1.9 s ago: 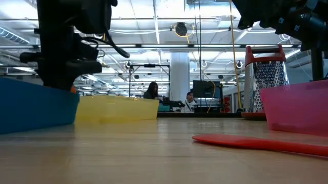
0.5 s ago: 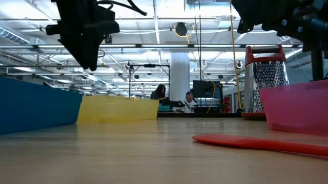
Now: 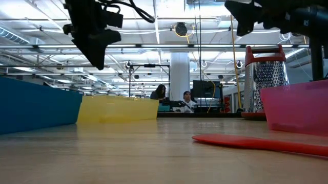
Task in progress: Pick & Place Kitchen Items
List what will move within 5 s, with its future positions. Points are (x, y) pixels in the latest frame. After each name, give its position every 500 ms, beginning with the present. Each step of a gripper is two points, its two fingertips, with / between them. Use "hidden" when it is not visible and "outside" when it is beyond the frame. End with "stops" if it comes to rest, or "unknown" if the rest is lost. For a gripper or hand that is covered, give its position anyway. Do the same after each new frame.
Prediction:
robot's left gripper: (96, 66)/(100, 69) (101, 67)/(105, 71) (111, 65)/(115, 69) (125, 65)/(129, 69) (126, 66)/(129, 70) (125, 70)/(128, 73) (124, 72)/(127, 76) (125, 74)/(128, 77) (123, 75)/(126, 78) (123, 75)/(126, 78) (126, 74)/(129, 77)
robot's right gripper: outside/(226, 3) (195, 29)/(190, 41) (195, 59)/(197, 75) (206, 59)/(213, 75) (193, 66)/(210, 91) (221, 108)/(235, 119) (223, 141)/(233, 145) (207, 137)/(207, 130) (207, 132)/(210, 131) (223, 130)/(229, 140) (298, 154)/(287, 142)

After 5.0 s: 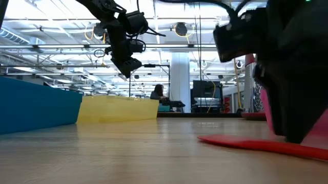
red spatula: (266, 146) (266, 146) (265, 146) (261, 146) (259, 146) (258, 145) (258, 145) (257, 144) (250, 137) (245, 128) (229, 113)
robot's left gripper: (126, 74)/(129, 77) (126, 75)/(130, 78) (126, 75)/(130, 78) (126, 75)/(130, 78) (127, 75)/(130, 78) (127, 75)/(130, 78) (127, 75)/(130, 78) (127, 76)/(130, 78) (127, 76)/(130, 78) (127, 75)/(130, 78) (127, 65)/(129, 68)
robot's right gripper: (298, 154)/(287, 142) (231, 113)/(236, 120) (248, 133)/(245, 132) (218, 122)/(215, 126) (247, 174)/(233, 155) (258, 182)/(254, 173) (237, 158)/(236, 152) (246, 161)/(243, 152) (250, 182)/(240, 167) (233, 174)/(232, 172) (194, 108)/(194, 108)

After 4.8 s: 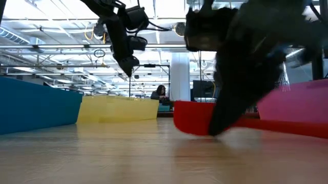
red spatula: (243, 123) (209, 100) (173, 59) (142, 35) (147, 42) (146, 39) (145, 36) (133, 47) (134, 42) (129, 44) (124, 47)
robot's left gripper: (129, 73)/(131, 76) (125, 54)/(128, 54) (114, 62)/(114, 62) (119, 52)/(117, 50) (120, 22)/(117, 17) (125, 19)/(122, 14) (125, 10)/(122, 5) (130, 15)/(127, 9) (130, 14)/(127, 8) (131, 12)/(129, 7) (131, 17)/(131, 16)
robot's right gripper: (210, 132)/(210, 132) (177, 102)/(177, 102) (151, 57)/(151, 56) (126, 19)/(127, 19) (133, 26)/(134, 27) (132, 17)/(133, 18) (133, 17)/(133, 18) (128, 25)/(128, 25) (129, 21)/(129, 21) (119, 22)/(120, 23) (118, 30)/(120, 31)

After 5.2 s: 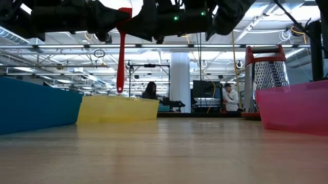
red spatula: (122, 48) (96, 38) (61, 52) hidden hidden hidden hidden hidden hidden hidden hidden
robot's left gripper: (130, 14)/(130, 14) (114, 22)/(114, 21) (101, 23)/(101, 21) (65, 84)/(67, 82) (45, 112)/(48, 111) (39, 113)/(38, 113) (51, 73)/(49, 71) (30, 32)/(11, 15) outside outside outside
robot's right gripper: (120, 27)/(124, 30) (127, 23)/(130, 29) (133, 38)/(136, 43) (133, 38)/(136, 43) (132, 34)/(134, 38) (132, 35)/(134, 37) (133, 36)/(134, 36) (133, 38)/(134, 39) (133, 37)/(134, 40) (132, 34)/(133, 37) (132, 34)/(133, 36)

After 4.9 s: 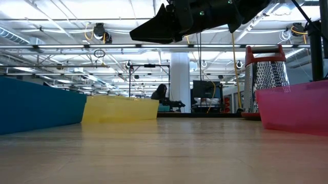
green-handled utensil: hidden hidden hidden hidden (7, 63) (27, 55) (31, 54) hidden hidden hidden hidden
blue plastic bin: (38, 106) (39, 106) (39, 106) (39, 106) (39, 106) (39, 106) (39, 106) (42, 106) (46, 106) (48, 106) (48, 106)
robot's left gripper: outside outside outside outside outside outside outside outside outside outside (8, 105)/(3, 110)

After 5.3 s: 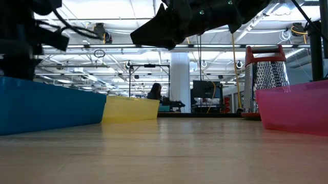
robot's left gripper: (26, 92)/(22, 95) (67, 70)/(66, 71) (78, 64)/(78, 64) (82, 62)/(82, 62) (82, 42)/(82, 42) (77, 21)/(78, 20) (69, 19)/(69, 18) outside outside (69, 17)/(68, 17) (78, 32)/(77, 32)
robot's right gripper: (133, 36)/(135, 40) (133, 36)/(135, 41) (134, 38)/(134, 38) (134, 39)/(134, 40) (141, 25)/(141, 26) outside/(167, 0) outside (230, 12)/(230, 12) (240, 14)/(240, 15) (243, 29)/(243, 29) (247, 29)/(247, 29)

